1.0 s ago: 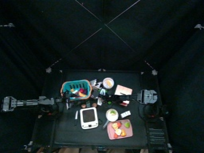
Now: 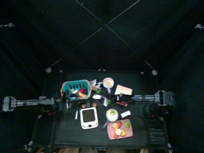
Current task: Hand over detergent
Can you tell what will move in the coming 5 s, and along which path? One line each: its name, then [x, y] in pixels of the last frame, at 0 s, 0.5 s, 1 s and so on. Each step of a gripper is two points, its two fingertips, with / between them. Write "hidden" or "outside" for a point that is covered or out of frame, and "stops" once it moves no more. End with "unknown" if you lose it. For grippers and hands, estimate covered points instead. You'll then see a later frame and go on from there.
small white detergent bottle: [97, 97] [102, 92] [110, 88] [119, 86] [119, 88] [119, 91] [119, 94] stops
left gripper: [81, 101]/[81, 103] [81, 101]/[81, 103] [81, 101]/[81, 103] [82, 100]/[82, 102] [87, 98]/[87, 100] [91, 96]/[92, 98] [100, 94]/[101, 96] [111, 93]/[112, 95] [113, 92]/[114, 95] [115, 92]/[116, 95] [116, 92]/[117, 95]
right gripper: [97, 94]/[96, 99] [101, 89]/[100, 94] [109, 85]/[107, 90] [118, 83]/[116, 87] [118, 85]/[116, 90] [119, 88]/[116, 93] [118, 91]/[116, 96] stops

